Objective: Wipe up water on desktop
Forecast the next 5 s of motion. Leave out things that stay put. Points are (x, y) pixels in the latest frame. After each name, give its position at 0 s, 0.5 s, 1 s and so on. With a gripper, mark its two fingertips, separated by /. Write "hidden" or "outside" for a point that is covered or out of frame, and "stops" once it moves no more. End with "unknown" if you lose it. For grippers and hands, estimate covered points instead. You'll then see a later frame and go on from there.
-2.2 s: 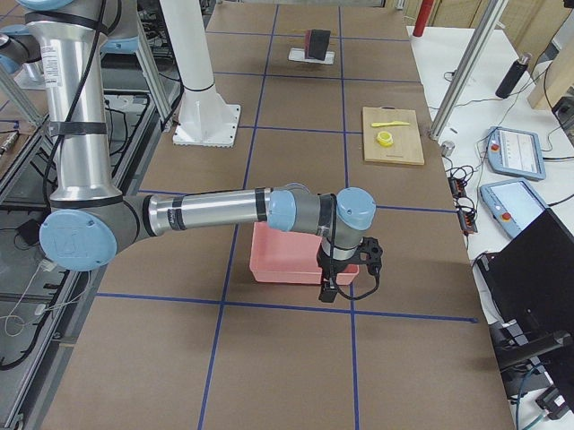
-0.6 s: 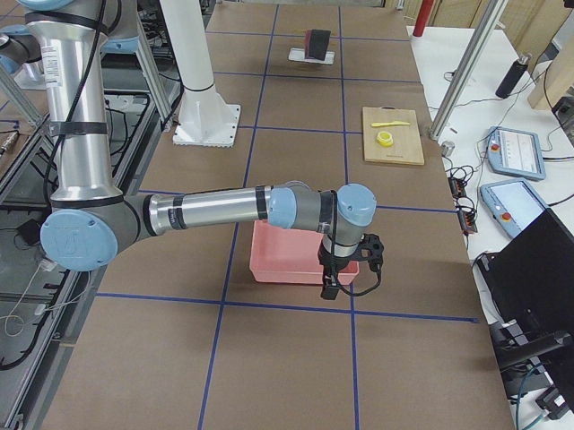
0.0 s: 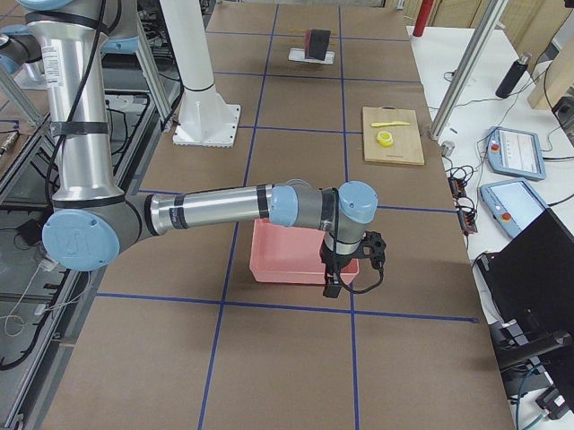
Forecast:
robot's left gripper: outside outside outside outside/(338, 3) (330, 15)/(331, 18) (327, 28)/(328, 31) (324, 30)/(325, 33) (319, 30)/(320, 32) (318, 33)/(318, 35) stops
robot's right gripper: (325, 263)/(327, 293) (333, 254)/(335, 284) (339, 243)/(344, 272) (339, 236)/(344, 266) (337, 223)/(339, 254) stops

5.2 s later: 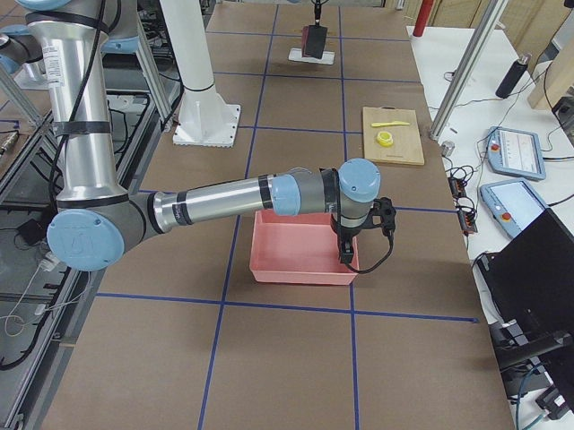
dark grey and pink cloth: (315, 41) (325, 29) (334, 25) (341, 42) (348, 59) (348, 74) (339, 86) (332, 93) (327, 98) (323, 101) (321, 104)
robot's left gripper: (315, 32)/(315, 32) (321, 18)/(321, 18) (340, 10)/(340, 10) (350, 28)/(351, 28) (351, 52)/(352, 52) (350, 61)/(350, 61) (340, 76)/(340, 76) (335, 81)/(336, 81) (330, 85)/(330, 85) (325, 88)/(325, 88) (323, 89)/(324, 89)
robot's right gripper: (340, 226)/(342, 257) (340, 225)/(343, 255) (341, 220)/(348, 249) (340, 200)/(352, 226) (351, 157)/(367, 178) (335, 114)/(349, 131) (313, 98)/(328, 113) (306, 93)/(321, 107) (304, 94)/(318, 106) (305, 94)/(317, 105) (310, 98)/(313, 102)

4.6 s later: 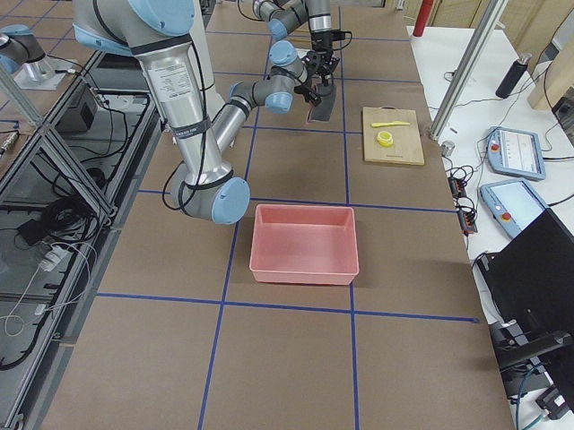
dark grey and pink cloth: (322, 101) (321, 105) (320, 109) (320, 115) (329, 135) (334, 156) (321, 163) (308, 169) (292, 170) (264, 151) (267, 154)
robot's left gripper: (324, 89)/(325, 89) (323, 90)/(324, 90) (322, 89)/(326, 89) (322, 81)/(340, 79) (328, 66)/(341, 67) (333, 55)/(342, 59) (339, 46)/(346, 50) stops
robot's right gripper: (306, 95)/(317, 105) (310, 99)/(313, 101) (311, 100)/(311, 100) (315, 106)/(315, 106) (324, 125)/(325, 125) (333, 149)/(333, 149) (332, 171)/(332, 171) (317, 175)/(318, 175) (286, 163)/(286, 163) (258, 142)/(258, 143) (260, 143)/(261, 144)

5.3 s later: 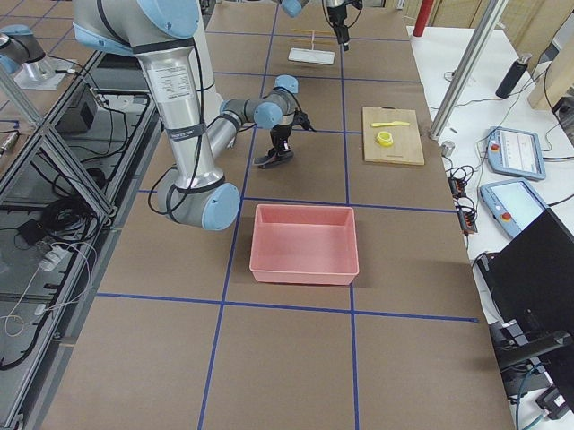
dark grey and pink cloth: (274, 159) (300, 170) (326, 181) (320, 181) (299, 177) (281, 173) (274, 174) (306, 185) (336, 188) (352, 169) (350, 189)
robot's right gripper: (278, 159)/(278, 159) (312, 176)/(312, 176) (338, 187)/(338, 187) (333, 181)/(333, 181) (305, 176)/(305, 176) (271, 167)/(272, 167) (278, 174)/(278, 174) (319, 193)/(319, 193) (337, 183)/(338, 184) (351, 157)/(351, 157) (364, 163)/(364, 163)

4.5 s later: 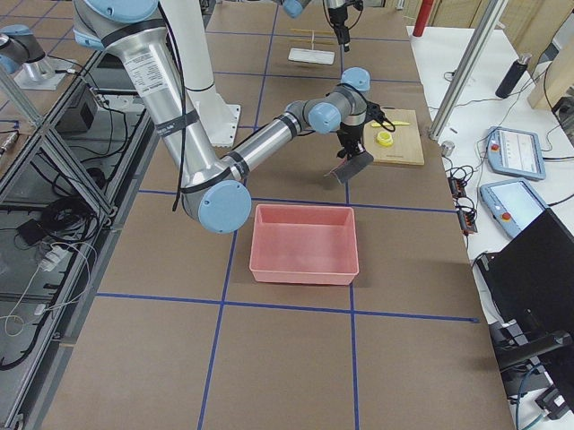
dark grey and pink cloth: (352, 167) (350, 187) (343, 209) (324, 231) (310, 248) stops
robot's left gripper: (340, 48)/(345, 55) (340, 48)/(345, 54) (340, 47)/(345, 54) (340, 47)/(345, 54) (339, 42)/(344, 48) (344, 12)/(346, 20) outside outside outside outside outside
robot's right gripper: (349, 158)/(349, 159) (364, 160)/(365, 161) (331, 202)/(331, 203) (312, 214)/(313, 219) (309, 204)/(311, 228) (313, 212)/(313, 239) (316, 225)/(316, 253) (318, 248)/(320, 278) (318, 260)/(318, 292) (317, 272)/(318, 305) (318, 274)/(318, 307)

